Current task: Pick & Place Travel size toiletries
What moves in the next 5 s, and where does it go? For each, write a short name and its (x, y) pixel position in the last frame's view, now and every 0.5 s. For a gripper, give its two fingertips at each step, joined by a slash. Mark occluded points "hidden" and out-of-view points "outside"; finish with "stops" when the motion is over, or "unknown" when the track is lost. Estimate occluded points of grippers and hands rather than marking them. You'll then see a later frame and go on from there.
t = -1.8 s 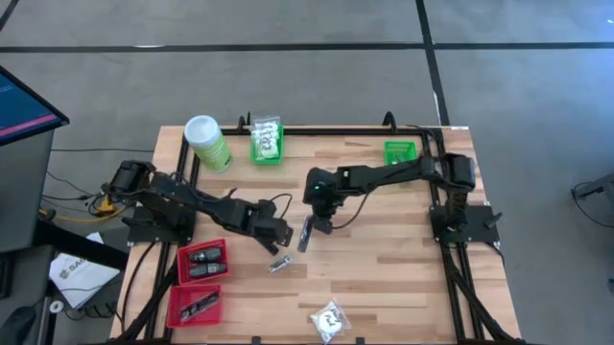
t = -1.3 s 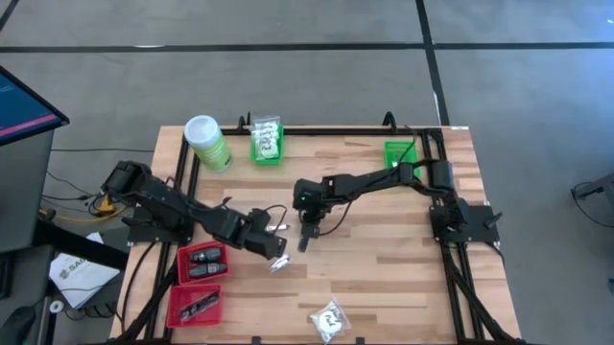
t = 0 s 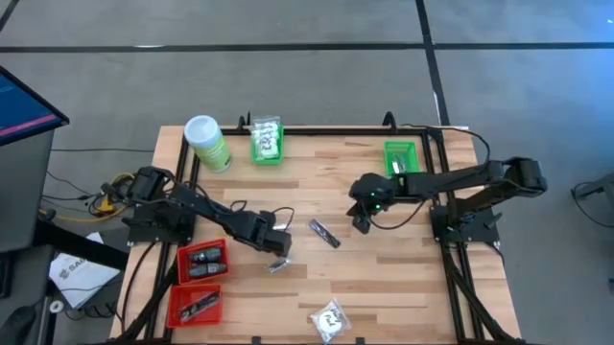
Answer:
robot's left gripper: (266, 245)/(266, 245) (288, 243)/(288, 243) (289, 235)/(289, 235) (290, 217)/(290, 217) (283, 226)/(283, 226) (278, 230)/(278, 230) (306, 232)/(306, 232) (310, 226)/(310, 226) (311, 228)/(311, 228) (310, 232)/(310, 232) (312, 224)/(312, 224)
robot's right gripper: (347, 214)/(347, 214) (345, 211)/(345, 211) (340, 210)/(340, 210) (332, 204)/(332, 204) (333, 225)/(333, 225) (333, 234)/(333, 234) (327, 243)/(327, 243) (332, 238)/(332, 238) (335, 240)/(335, 240) (336, 241)/(339, 239) (334, 242)/(340, 238)

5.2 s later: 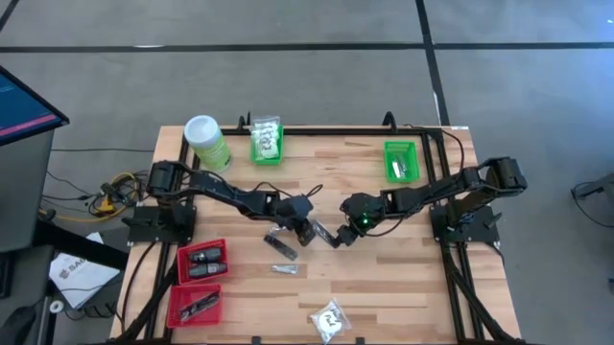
large dark wrapped nail clipper: (325, 234) (327, 236) (327, 239) (324, 244) (323, 248) (326, 245) (329, 218) (329, 194) (317, 181) (313, 179) (313, 174)
robot's left gripper: (311, 227)/(311, 227) (309, 232)/(309, 232) (309, 234)/(309, 234) (309, 236)/(309, 236) (309, 237)/(309, 237) (308, 244)/(308, 244) (309, 219)/(309, 219) (307, 216)/(307, 216) (307, 194)/(307, 194) (299, 172)/(299, 174) (307, 168)/(309, 172)
robot's right gripper: (334, 242)/(340, 238) (334, 241)/(340, 237) (331, 233)/(339, 228) (317, 254)/(324, 248) (319, 250)/(324, 247) (324, 246)/(324, 246) (328, 218)/(328, 218) (328, 195)/(328, 195) (315, 181)/(315, 181) (312, 178)/(312, 178) (312, 174)/(312, 174)

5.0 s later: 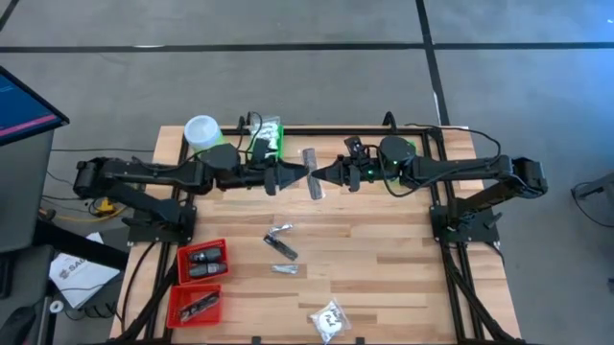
large dark wrapped nail clipper: (313, 174) (312, 175) (312, 179) (272, 218) (219, 281) hidden (197, 306) stops
robot's left gripper: (307, 168)/(309, 172) (313, 166)/(314, 169) (313, 170)/(313, 170) (272, 212)/(272, 212) (221, 275)/(221, 275) (200, 294)/(200, 294) (200, 295)/(200, 296) (195, 297)/(198, 303) (221, 283)/(225, 288) (263, 248)/(266, 251) (269, 230)/(272, 233)
robot's right gripper: (312, 174)/(312, 174) (312, 175)/(312, 175) (314, 182)/(313, 180) (334, 202)/(325, 197) (343, 247)/(334, 238) (338, 244)/(331, 234) (333, 231)/(328, 223) (332, 229)/(327, 221) (333, 237)/(330, 228) (336, 246)/(332, 236) (325, 218)/(326, 210)

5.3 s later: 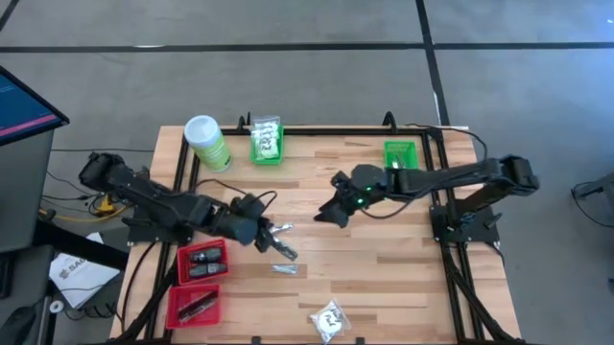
small silver wrapped nail clipper: (280, 229) (280, 229) (280, 229) (282, 229) (283, 228) (284, 228) (286, 229) (287, 217) (282, 183) (280, 171) (278, 166)
robot's left gripper: (270, 221)/(273, 224) (274, 221)/(276, 224) (280, 226)/(282, 230) (280, 227)/(284, 235) (280, 227)/(284, 235) (281, 231)/(282, 233) (283, 231)/(284, 233) (286, 219)/(287, 220) (285, 184)/(286, 185) (279, 163)/(279, 163) (280, 164)/(280, 164)
robot's right gripper: (314, 219)/(318, 211) (311, 223)/(316, 215) (313, 227)/(317, 220) (313, 228)/(318, 221) (313, 228)/(318, 221) (313, 228)/(318, 221) (313, 228)/(318, 221) (313, 228)/(317, 220) (298, 187)/(299, 187) (290, 161)/(291, 158) (278, 159)/(280, 156)

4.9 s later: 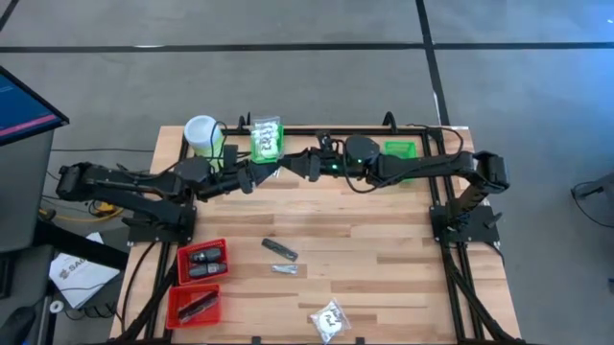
small silver wrapped nail clipper: (278, 166) (278, 166) (279, 166) (279, 168) (289, 170) (329, 160) (381, 151) (398, 163) stops
robot's left gripper: (280, 164)/(280, 164) (281, 164)/(281, 165) (281, 165)/(281, 166) (281, 166)/(281, 166) (282, 171)/(282, 174) (282, 176)/(282, 179) (282, 179)/(282, 183) stops
robot's right gripper: (278, 161)/(280, 157) (278, 155)/(281, 152) (279, 154)/(281, 153) (279, 155)/(280, 154) (283, 159)/(283, 159) (327, 146)/(328, 145) (378, 142)/(380, 141) (396, 161)/(398, 161) (398, 155)/(400, 155) (395, 162)/(398, 162) (394, 159)/(404, 157)

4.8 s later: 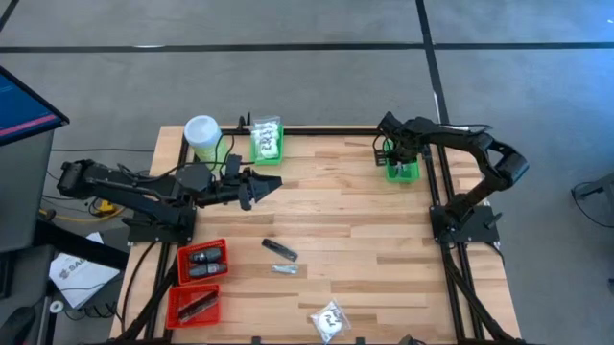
robot's left gripper: (282, 179)/(282, 183) (282, 185)/(283, 188) (282, 235)/(282, 235) (279, 249)/(279, 249) (286, 249)/(286, 249) (287, 247)/(287, 247) (284, 242)/(284, 242) stops
robot's right gripper: (395, 163)/(401, 162) (389, 156)/(402, 153) (353, 177)/(358, 175) (339, 214)/(339, 214) (329, 225)/(329, 225) (329, 231)/(329, 231) (322, 239)/(324, 235) (306, 259)/(307, 248) (297, 258)/(298, 244) stops

